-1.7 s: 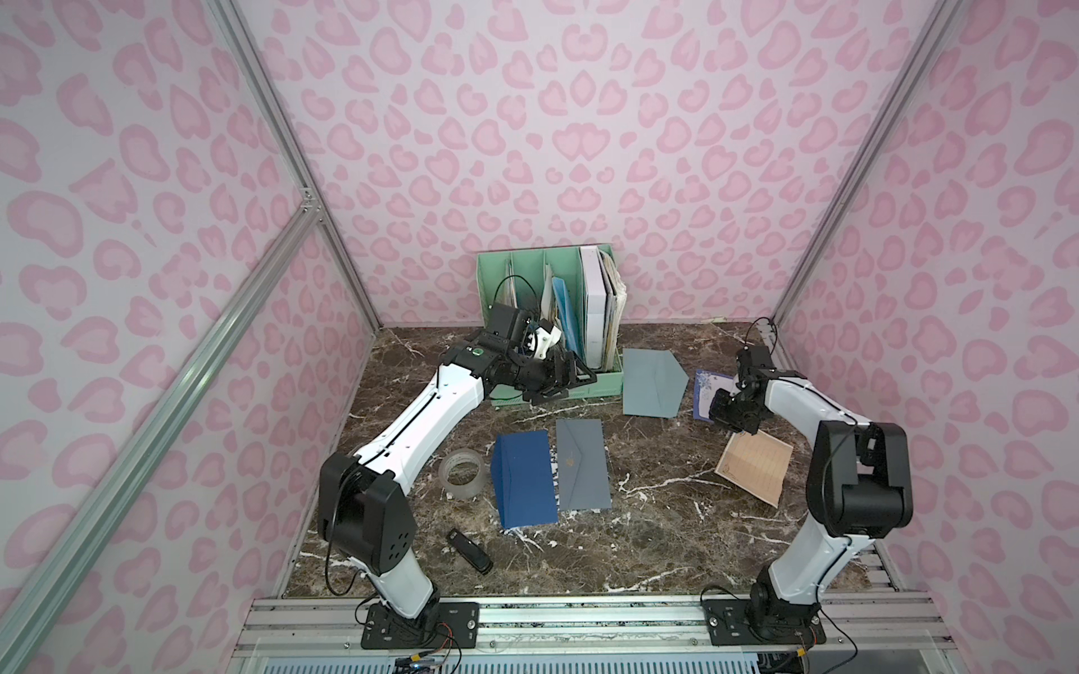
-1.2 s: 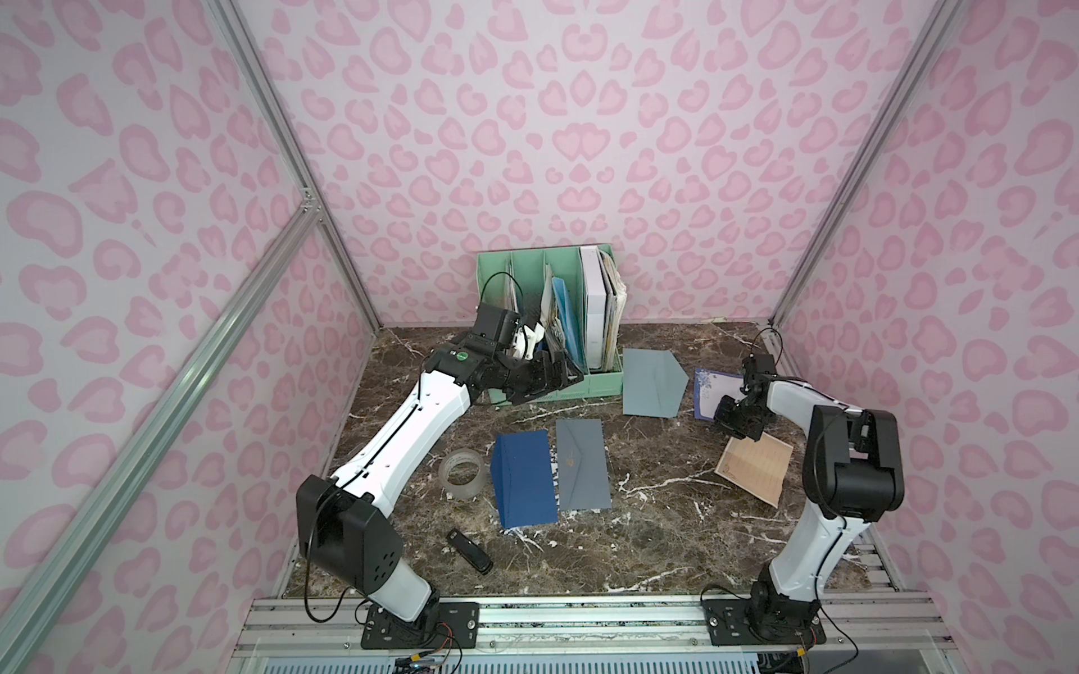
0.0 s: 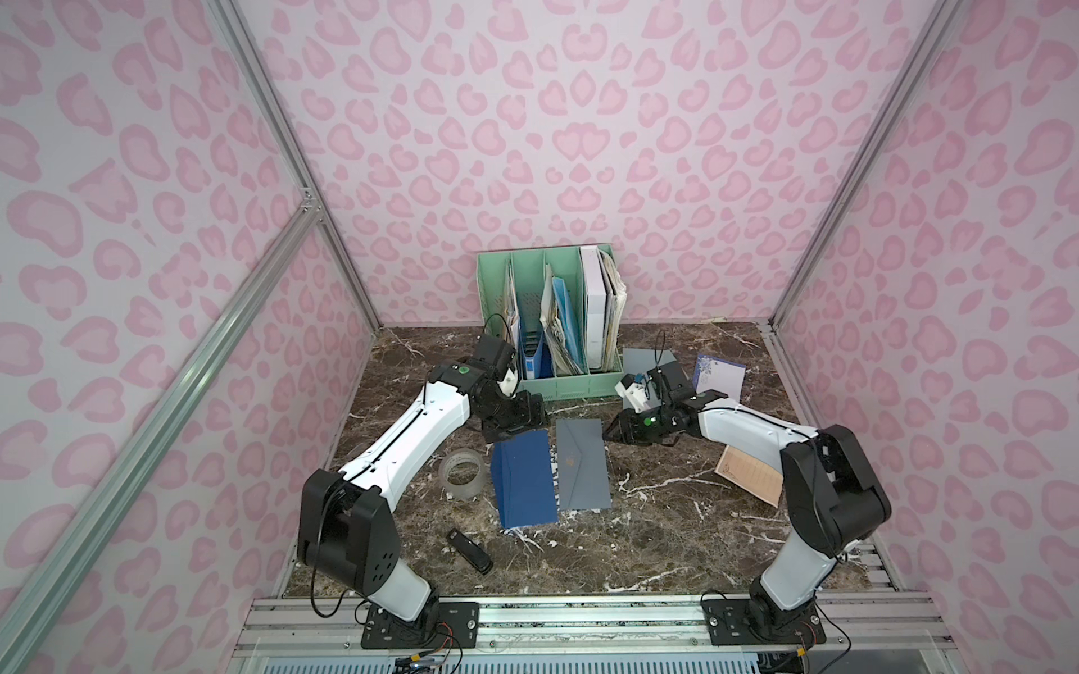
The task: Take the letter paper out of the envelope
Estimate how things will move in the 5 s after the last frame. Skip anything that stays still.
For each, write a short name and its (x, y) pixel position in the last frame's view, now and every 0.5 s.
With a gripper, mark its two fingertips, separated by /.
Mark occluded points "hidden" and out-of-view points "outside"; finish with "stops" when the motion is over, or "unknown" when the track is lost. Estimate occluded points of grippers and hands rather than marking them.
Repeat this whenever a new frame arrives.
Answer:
gray envelope: (582, 463) (582, 463) (582, 463) (582, 462) (589, 448) (590, 432) (591, 425) (589, 424) (584, 369) (580, 293) (589, 264)
cream letter paper: hidden hidden hidden hidden hidden hidden hidden hidden (587, 345) (585, 292) (594, 261)
robot's left gripper: (516, 435)/(549, 424) (507, 447)/(542, 436) (507, 446)/(541, 435) (512, 445)/(546, 434) (518, 419)/(556, 404) (536, 409)/(573, 388) (545, 414)/(575, 393) (569, 398)/(570, 397) (566, 367)/(567, 366) (559, 300)/(560, 299) (565, 272)/(565, 271)
robot's right gripper: (604, 437)/(613, 438) (573, 451)/(583, 452) (569, 455)/(577, 456) (566, 454)/(567, 454) (582, 439)/(583, 438) (594, 429)/(595, 428) (594, 421)/(595, 420) (593, 410)/(594, 410) (585, 395)/(605, 371) (667, 338)/(691, 343) (666, 299)/(664, 315)

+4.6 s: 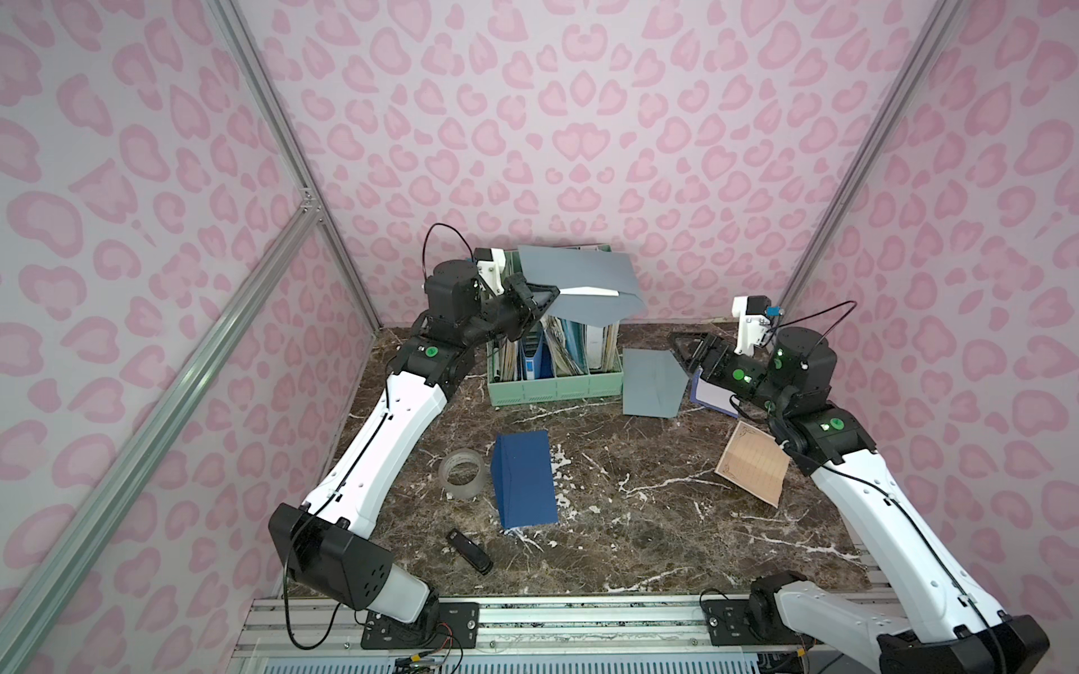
gray envelope: (580, 283) (590, 261) (605, 276) (606, 275) (609, 275) (625, 281) (627, 327) (619, 362) (609, 376) (605, 384) (601, 394)
cream letter paper: (585, 281) (595, 258) (610, 273) (610, 272) (612, 272) (624, 280) (624, 329) (620, 357) (612, 368) (609, 374) (607, 380)
robot's left gripper: (559, 291)/(559, 290) (567, 270)/(567, 270) (577, 284)/(577, 284) (577, 284)/(577, 284) (578, 284)/(578, 284) (546, 329)/(560, 308) (574, 343)/(596, 343) (593, 364)/(612, 374) (592, 383)/(607, 394) stops
robot's right gripper: (668, 335)/(687, 345) (666, 294)/(663, 309) (663, 265)/(659, 277) (657, 280)/(653, 286) (654, 282)/(654, 282) (670, 280)/(670, 281) (658, 317)/(659, 318) (648, 347)/(648, 348) (639, 355)/(639, 356) (631, 353)/(632, 354) (625, 357)/(625, 358)

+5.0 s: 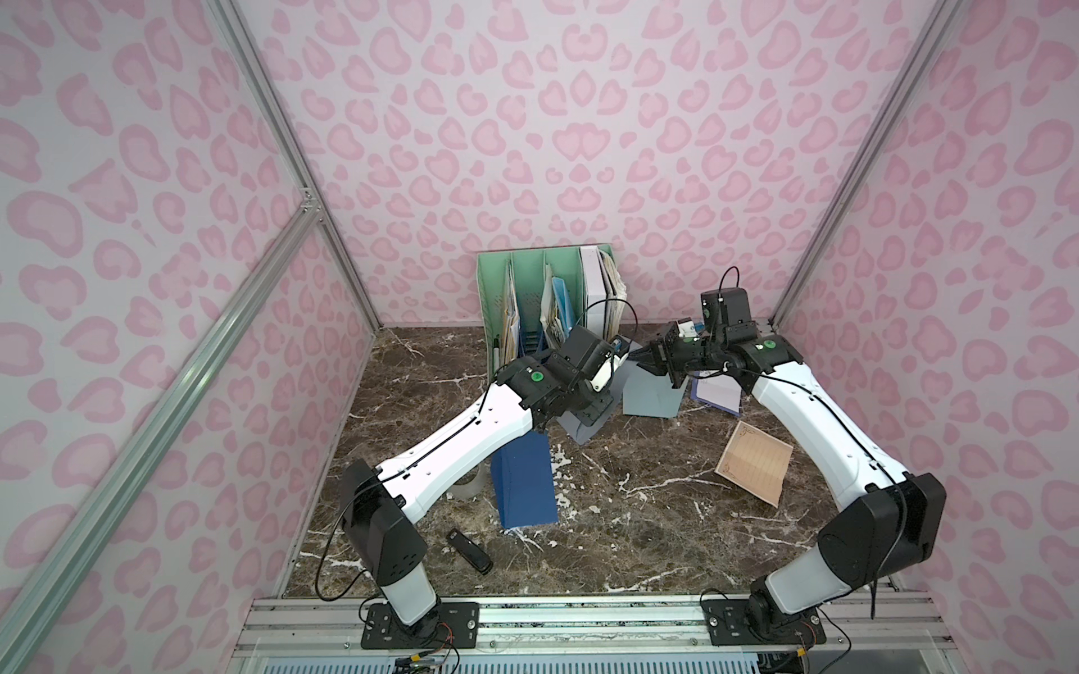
gray envelope: (600, 394) (600, 398) (600, 395) (605, 390) (616, 388) (633, 409) (611, 473) (600, 477) stops
cream letter paper: (607, 381) (607, 384) (608, 380) (612, 375) (616, 369) (613, 363) (587, 374) (582, 382) (584, 374) (593, 329) (611, 312)
robot's left gripper: (592, 390)/(600, 398) (600, 393)/(602, 395) (602, 395)/(603, 396) (608, 393)/(609, 393) (615, 388)/(616, 388) (612, 368)/(612, 368) (573, 363)/(574, 363) (568, 371)/(569, 371) (564, 360)/(565, 361) (573, 316)/(573, 316) (587, 301)/(587, 301)
robot's right gripper: (625, 357)/(625, 358) (624, 358)/(624, 359) (627, 359)/(627, 360) (632, 362)/(633, 363) (646, 366)/(646, 367) (667, 382)/(667, 383) (632, 450)/(633, 450) (624, 439)/(629, 439) (646, 398)/(662, 399) (647, 332)/(645, 345) (634, 317)/(628, 330)

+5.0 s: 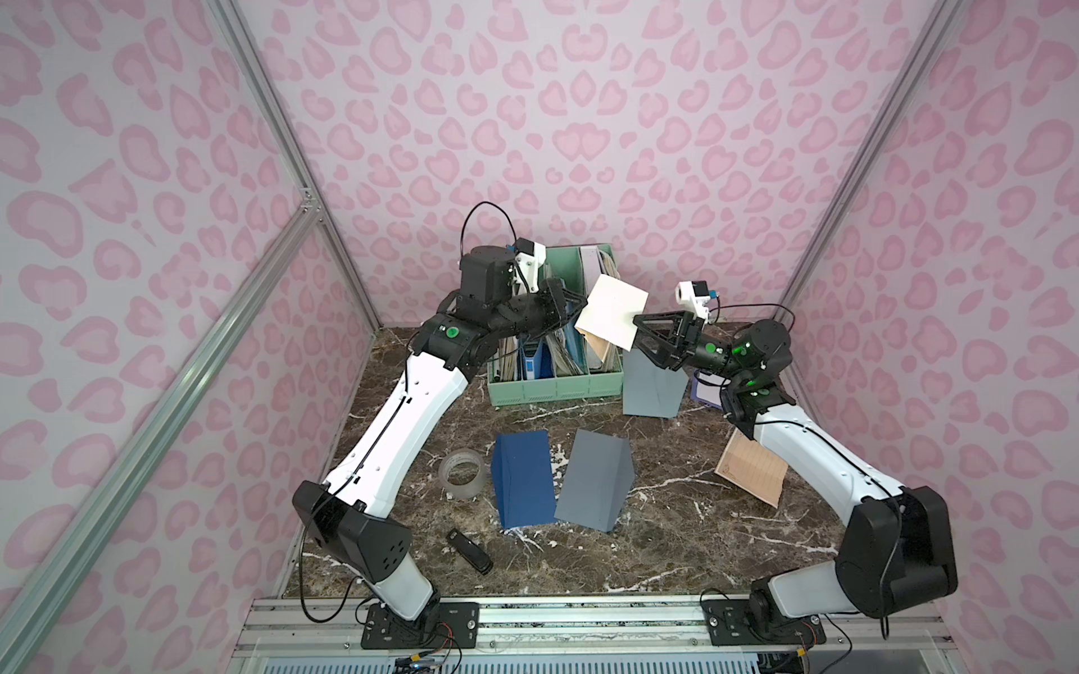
cream letter paper: (610, 312) (617, 320) (633, 305) (615, 354) (615, 357) (607, 345) (595, 356) (596, 349) (601, 338) (603, 342) (613, 345)
robot's left gripper: (586, 301)/(587, 301) (593, 306)/(594, 305) (583, 317)/(606, 303) (561, 342)/(587, 312) (571, 357)/(593, 324) (578, 377)/(604, 349) (595, 370)/(600, 363) (597, 348)/(597, 347) (602, 324)/(602, 324) (597, 332)/(597, 331) (624, 332)/(624, 332)
robot's right gripper: (635, 319)/(628, 332) (629, 308)/(624, 320) (628, 291)/(628, 291) (614, 367)/(615, 367) (614, 377)/(614, 376) (602, 370)/(602, 369) (594, 383)/(594, 382) (586, 401)/(590, 389) (601, 388)/(615, 370) (681, 339)/(694, 340) (654, 337)/(651, 344)

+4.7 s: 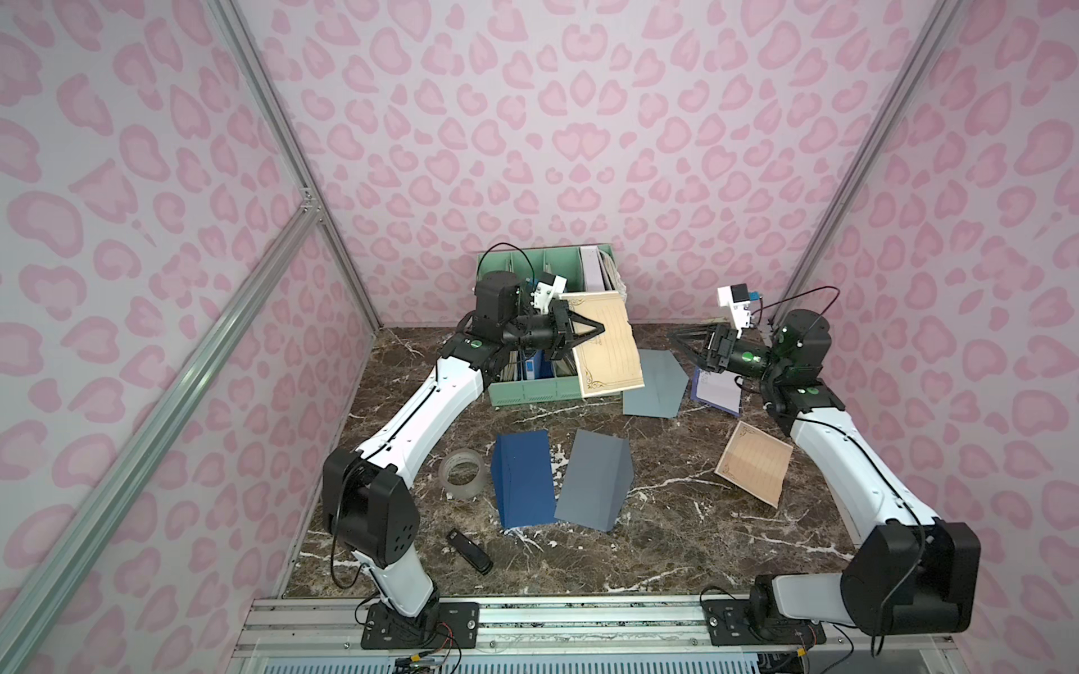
cream letter paper: (604, 344) (620, 346) (636, 349) (638, 348) (657, 338) (678, 435) (677, 467) (675, 473) stops
robot's left gripper: (605, 329)/(605, 329) (630, 332)/(630, 332) (634, 335)/(634, 335) (633, 335)/(634, 334) (603, 345)/(621, 324) (542, 388)/(571, 372) (534, 398)/(564, 383) stops
robot's right gripper: (668, 333)/(669, 340) (652, 337)/(646, 344) (650, 333)/(642, 337) (644, 340)/(644, 340) (664, 332)/(664, 332) (685, 432)/(685, 433) (682, 461)/(682, 461) (679, 472)/(682, 474) (680, 474)/(687, 481) (680, 472)/(690, 481) (671, 473)/(684, 482)

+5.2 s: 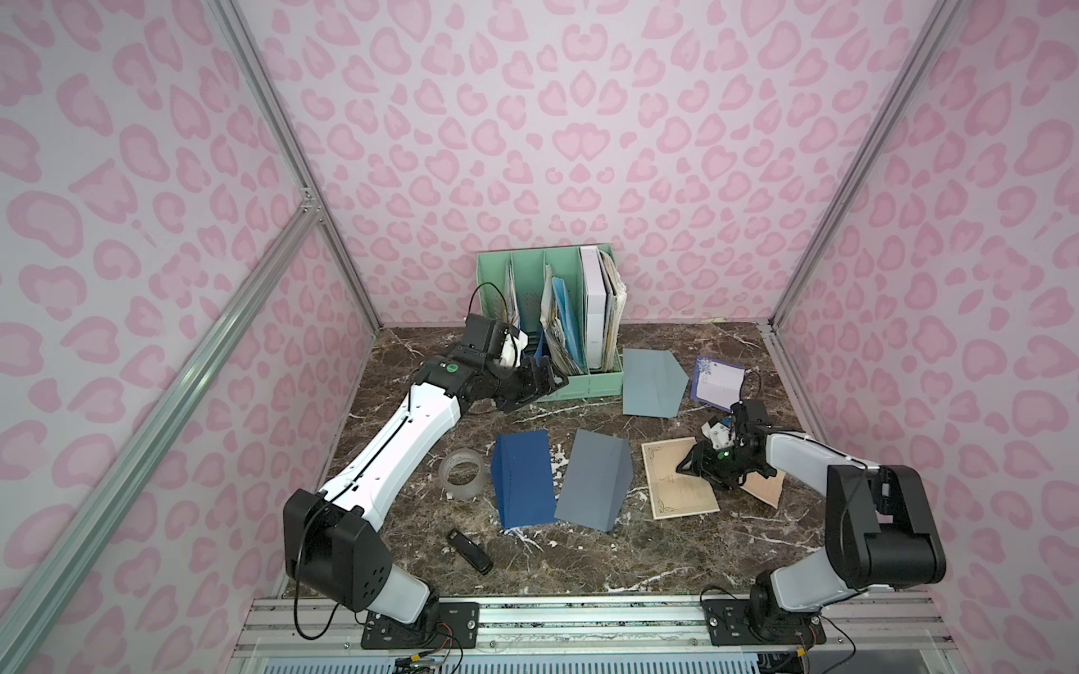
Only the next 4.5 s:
robot's left gripper: (538, 396)/(568, 382) (537, 396)/(567, 381) (533, 394)/(564, 380) (483, 388)/(524, 370) (414, 412)/(459, 387) (385, 425)/(430, 414) (397, 420)/(438, 414) (398, 432)/(440, 422) (421, 419)/(462, 417) (420, 417)/(460, 414)
robot's right gripper: (677, 470)/(692, 479) (687, 475)/(708, 484) (685, 458)/(707, 465) (711, 368)/(754, 382) (735, 361)/(780, 379) (724, 399)/(769, 408) (720, 404)/(764, 410) (721, 426)/(765, 431) (722, 429)/(767, 432) (729, 406)/(775, 414)

